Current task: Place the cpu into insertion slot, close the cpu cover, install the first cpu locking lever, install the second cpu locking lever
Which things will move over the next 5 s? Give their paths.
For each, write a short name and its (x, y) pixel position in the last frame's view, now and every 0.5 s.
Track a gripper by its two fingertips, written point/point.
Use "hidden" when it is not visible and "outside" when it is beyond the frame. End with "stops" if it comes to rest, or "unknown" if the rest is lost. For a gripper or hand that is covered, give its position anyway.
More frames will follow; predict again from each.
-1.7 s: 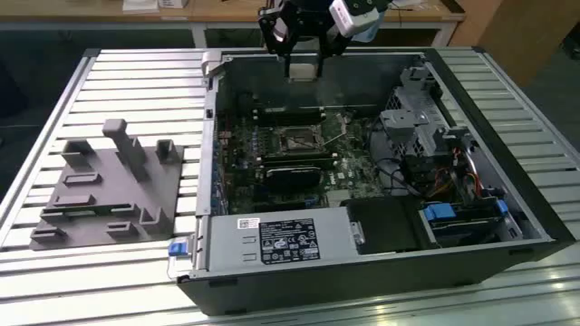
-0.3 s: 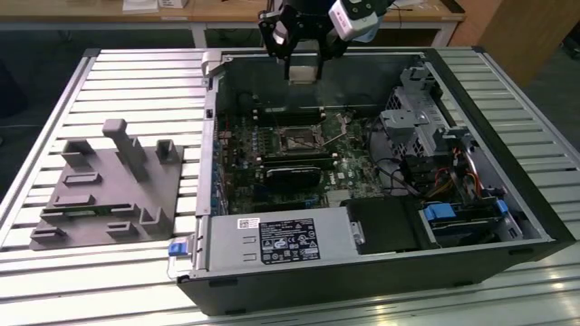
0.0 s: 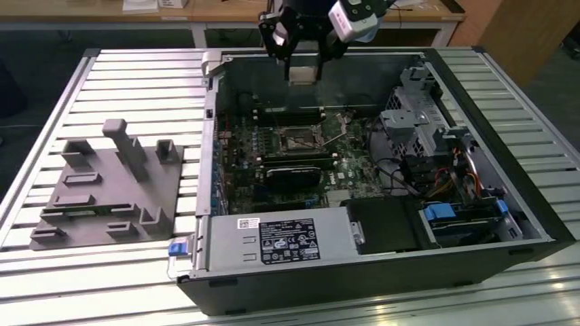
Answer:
silver square CPU: (303, 76) (302, 77) (302, 79) (302, 81) (302, 81) (302, 83) (302, 84) (302, 85) (302, 87) stops
gripper: (314, 86)/(289, 86) (314, 88)/(289, 88) (314, 89)/(288, 89) (314, 90)/(288, 90) (314, 91)/(288, 91) (313, 92)/(288, 92) (313, 93)/(288, 93) (313, 94)/(289, 94) stops

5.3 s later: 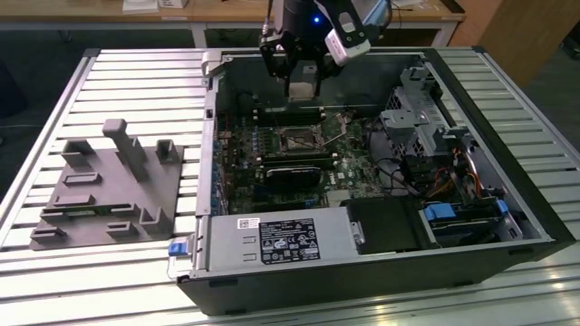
silver square CPU: (302, 91) (302, 95) (303, 98) (303, 102) (303, 105) (303, 109) (303, 112) (303, 115) stops
gripper: (313, 100)/(289, 101) (313, 104)/(289, 104) (314, 107)/(290, 107) (314, 109)/(291, 110) (313, 112)/(290, 113) (313, 115)/(290, 116) (313, 119)/(290, 119) (312, 121)/(290, 122) stops

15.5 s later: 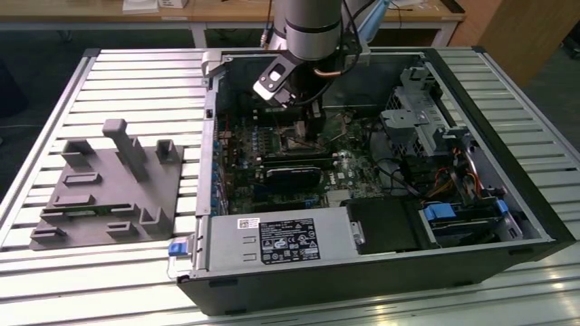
silver square CPU: (305, 129) (304, 129) (304, 130) (302, 131) (301, 133) (300, 135) stops
gripper: (311, 144)/(307, 128) (309, 145)/(305, 129) (308, 146)/(304, 130) (306, 147)/(302, 131) (304, 147)/(300, 132) (303, 150)/(300, 134) stops

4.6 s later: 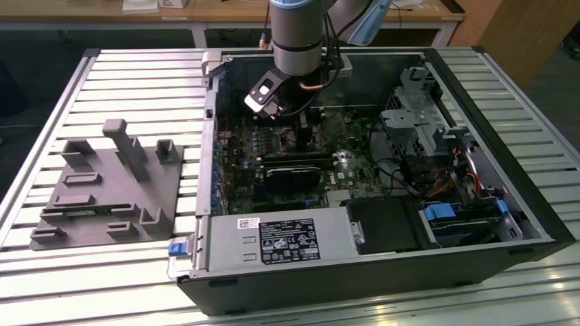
gripper: (301, 152)/(298, 136) (301, 152)/(298, 137) (301, 152)/(298, 137) (301, 152)/(298, 136) (301, 153)/(298, 135) (302, 149)/(298, 131) (302, 145)/(298, 127) (303, 143)/(299, 125) (302, 143)/(299, 125) (302, 140)/(299, 129) (301, 137)/(300, 132)

